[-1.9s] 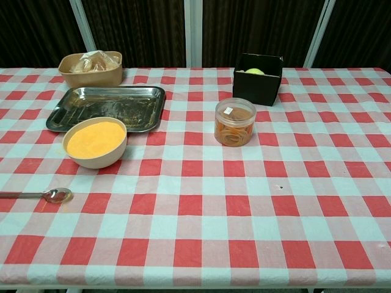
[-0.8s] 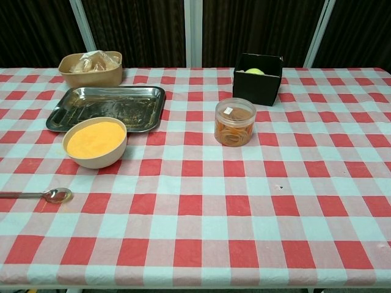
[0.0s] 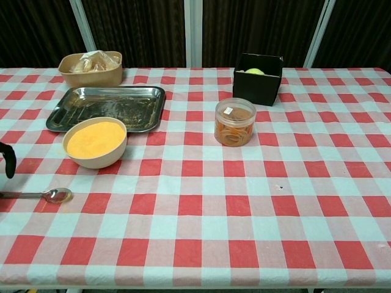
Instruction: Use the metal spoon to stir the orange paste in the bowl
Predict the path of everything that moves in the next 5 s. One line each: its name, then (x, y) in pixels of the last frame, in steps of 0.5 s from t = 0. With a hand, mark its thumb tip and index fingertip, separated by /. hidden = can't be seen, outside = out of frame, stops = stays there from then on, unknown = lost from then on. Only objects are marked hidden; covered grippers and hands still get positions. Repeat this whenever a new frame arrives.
metal spoon: (38, 195) (38, 195) (36, 196) (34, 156) (54, 128) (70, 130) (72, 135) (73, 136) (73, 136) (73, 137) (71, 123)
robot hand: (1, 195)/(10, 176) (20, 199)/(26, 188) (19, 197)/(24, 189) (15, 156)/(20, 149) (35, 126)/(40, 119) (52, 127)/(57, 121) (56, 131)/(64, 124) (57, 135)/(66, 126) (57, 136)/(65, 128) (58, 136)/(64, 130) (55, 118)/(59, 114)

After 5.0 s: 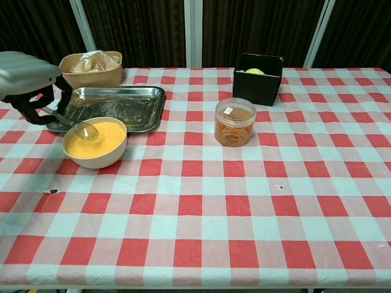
metal spoon: (71, 123) (75, 110) (80, 120) (83, 128) (81, 127) (80, 120) (82, 125) (84, 133) (80, 125) (82, 113) (83, 113)
robot hand: (55, 118)/(59, 114) (57, 99)/(62, 95) (66, 111)/(73, 107) (71, 122)/(77, 117) (66, 119)/(72, 114) (61, 108)/(67, 104) (64, 116)/(71, 110) (69, 128)/(75, 121) (62, 117)/(67, 111) (61, 100)/(68, 94) (66, 102)/(74, 96)

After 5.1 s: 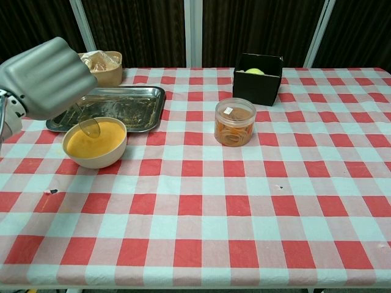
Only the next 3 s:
metal spoon: (82, 114) (78, 116) (78, 108) (79, 109) (84, 104) (107, 98) (109, 92)
robot hand: (67, 104)/(75, 98) (65, 105)/(72, 99) (67, 98)/(75, 93) (68, 100)/(76, 94) (70, 95)/(78, 89) (88, 90)/(93, 84) (92, 88)/(96, 81)

